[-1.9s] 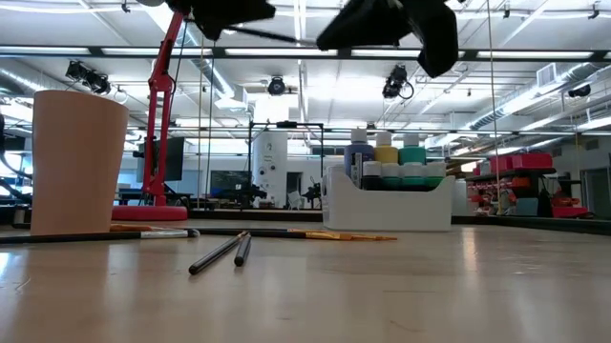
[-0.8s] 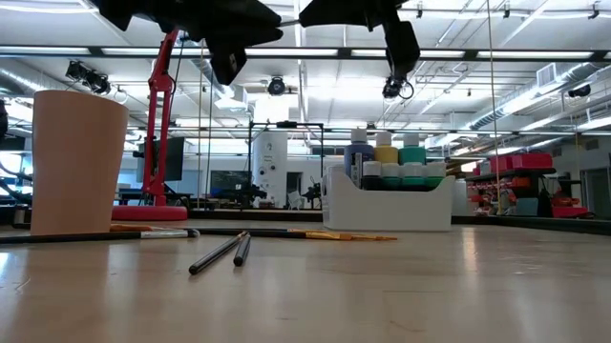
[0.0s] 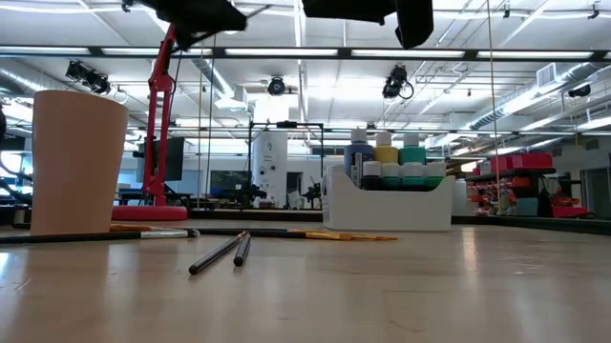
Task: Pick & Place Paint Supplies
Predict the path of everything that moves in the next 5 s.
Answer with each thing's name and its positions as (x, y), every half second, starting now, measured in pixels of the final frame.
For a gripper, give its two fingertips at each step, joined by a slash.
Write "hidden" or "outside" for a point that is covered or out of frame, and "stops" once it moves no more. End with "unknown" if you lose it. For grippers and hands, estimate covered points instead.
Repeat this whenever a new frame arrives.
thin black paintbrush: (214, 31) (155, 36) (122, 90) (103, 122) hidden hidden hidden hidden hidden hidden hidden
wide gold-tipped paintbrush: (265, 232) (265, 232) (265, 232) (265, 232) (265, 232) (265, 232) (265, 232) (265, 232) (272, 224) (265, 131) hidden
robot's left gripper: (245, 24)/(245, 22) (183, 27)/(183, 25) (155, 79)/(156, 78) (157, 80)/(158, 77) (167, 18)/(168, 16) (169, 9)/(170, 3) (169, 10)/(170, 3) (169, 10)/(170, 3) (169, 10)/(170, 3) (190, 8)/outside (237, 22)/outside
robot's right gripper: (304, 11)/(302, 2) (303, 15)/(302, 9) (302, 15)/(302, 10) (269, 73)/(271, 72) (247, 89)/(247, 90) (301, 174)/(303, 172) (316, 230)/(317, 223) (317, 235)/(318, 231) (320, 245)/(320, 244) (319, 140)/(319, 140) outside

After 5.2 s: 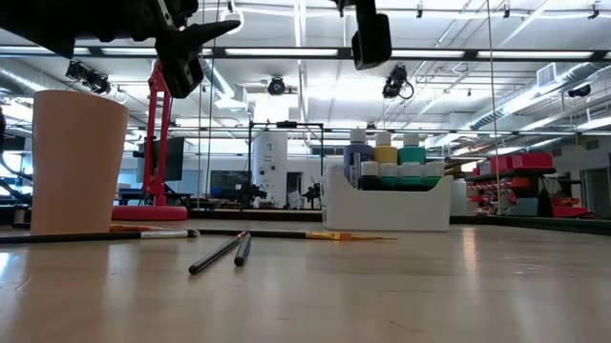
wide gold-tipped paintbrush: hidden (216, 10) (211, 23) (204, 37) (178, 42) (121, 32) (103, 60) (95, 98) (87, 135) (85, 143) (85, 143)
robot's left gripper: (239, 23)/outside (244, 24)/outside (246, 35)/(241, 17) (246, 42)/(245, 38) (220, 15)/(219, 11) outside (138, 49)/(132, 46) (142, 47)/(130, 39) outside (171, 1)/outside (173, 7)/outside
robot's right gripper: outside (260, 13)/(260, 13) (262, 28)/(262, 28) (263, 30)/(262, 21) (293, 44)/(295, 39) (293, 57)/(294, 51) (282, 50)/(282, 45) (273, 43)/(273, 38) (277, 64)/(278, 64) (323, 180)/(324, 182) (343, 222)/(343, 220)

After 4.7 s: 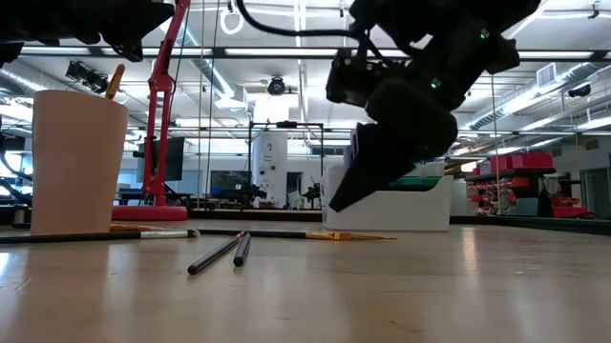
long fine-tipped paintbrush: (283, 233) (283, 233) (283, 233) (275, 230) (268, 228) (265, 220) (247, 161) (218, 72) (212, 47) (203, 34) (202, 34)
thick gold-tipped paintbrush: (274, 234) (274, 234) (274, 234) (270, 233) (266, 232) (263, 235) stops
small dark-handled paintbrush: (218, 252) (218, 252) (218, 252) (215, 254) (212, 257) (208, 261) (206, 263) stops
small dark-handled paintbrush: (243, 250) (243, 250) (243, 250) (243, 250) (246, 250) (249, 252) (252, 252) stops
robot's left gripper: (173, 7)/outside (173, 6)/outside (173, 7)/outside (173, 7)/outside (173, 7)/outside (173, 7)/outside (173, 7)/outside (215, 18)/outside (242, 26)/outside (226, 69)/(223, 43) (233, 64)/(230, 42)
robot's right gripper: (331, 207)/(331, 205) (340, 220)/(340, 219) (337, 241)/(338, 237) (333, 237)/(333, 237) (328, 237)/(327, 236) (325, 236)/(325, 235) (310, 194)/(309, 194) (258, 63)/(257, 61) (239, 26)/(238, 24) (239, 12)/(238, 10) (251, 47)/(250, 45)

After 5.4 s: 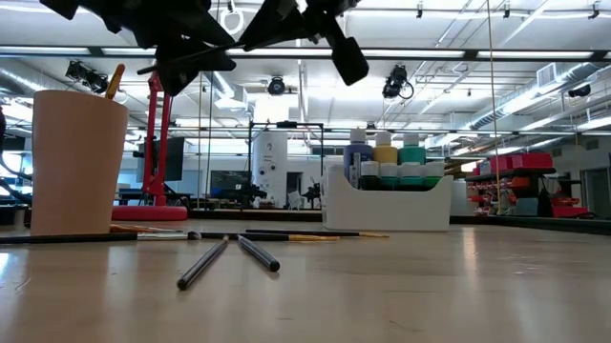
long fine-tipped paintbrush: (212, 51) (209, 56) (207, 64) (206, 72) (207, 70) (202, 67) (202, 73) (188, 47) (147, 29) (116, 78) (104, 115)
robot's left gripper: (234, 66)/(232, 44) (236, 67)/(234, 45) (240, 62)/(239, 42) (237, 62)/(237, 61) (236, 73)/(236, 66) (240, 71)/(238, 59) (238, 69)/(238, 67) (226, 36)/(226, 34) (173, 12)/(172, 11) (148, 70)/(146, 66) (149, 71)/(145, 64)
robot's right gripper: (243, 45)/(241, 43) (242, 53)/(240, 50) (237, 49)/(236, 47) (239, 53)/(237, 50) (242, 52)/(241, 50) (242, 51)/(241, 50) (241, 51)/(237, 43) (263, 61)/(260, 53) (277, 81)/(276, 74) (265, 73)/(264, 67) (260, 78)/(259, 76)

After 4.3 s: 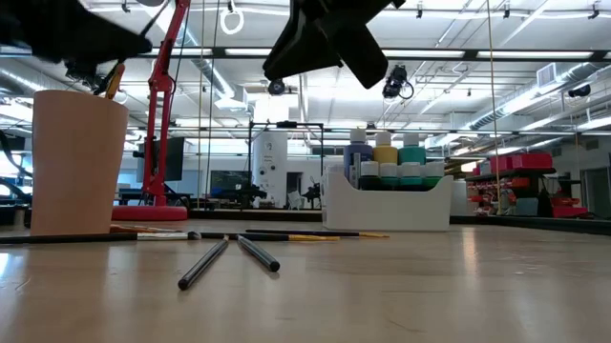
long fine-tipped paintbrush: (120, 63) (108, 100) (96, 138) (92, 152) stops
slim gold-tipped paintbrush: (315, 233) (315, 233) (315, 233) (315, 233) (315, 233) (315, 233) (315, 233) (296, 175) hidden hidden hidden
robot's left gripper: (151, 46)/(150, 44) (149, 72)/(145, 64) (150, 52)/(147, 43) outside outside outside outside outside outside outside outside
robot's right gripper: (267, 75)/(266, 69) (257, 70)/(256, 65) (296, 125)/(297, 124) (371, 226)/(372, 221) (373, 245)/(374, 240) (383, 250)/(381, 250) (384, 244)/(384, 244) (358, 189)/(358, 189) (282, 54)/(282, 54) outside outside

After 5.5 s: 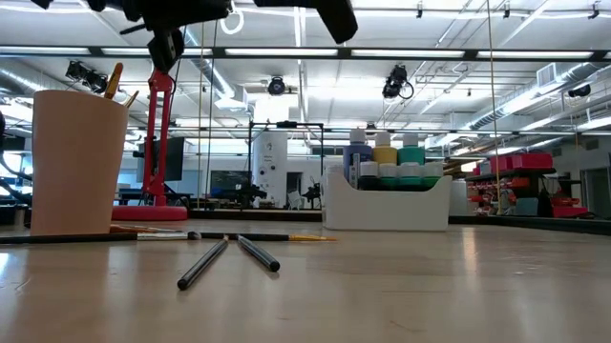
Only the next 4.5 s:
slim gold-tipped paintbrush: (191, 12) (154, 14) (129, 72) (106, 124) (86, 155) stops
thick gold-tipped paintbrush: (262, 237) (262, 237) (262, 237) (262, 237) (262, 237) (262, 237) (262, 237) (264, 199) (267, 150) (270, 102)
robot's left gripper: (225, 8)/(225, 6) (186, 8)/(186, 7) (165, 71)/(165, 69) (165, 75)/(165, 72) outside outside outside outside outside outside
robot's right gripper: (255, 3)/outside (297, 45)/(299, 38) (277, 40)/(280, 35) (263, 36)/(265, 35) (270, 33)/(270, 41) (326, 144)/(325, 149) (330, 196)/(329, 200) (331, 241)/(331, 239) (334, 243)/(333, 243) (331, 153)/(331, 153)

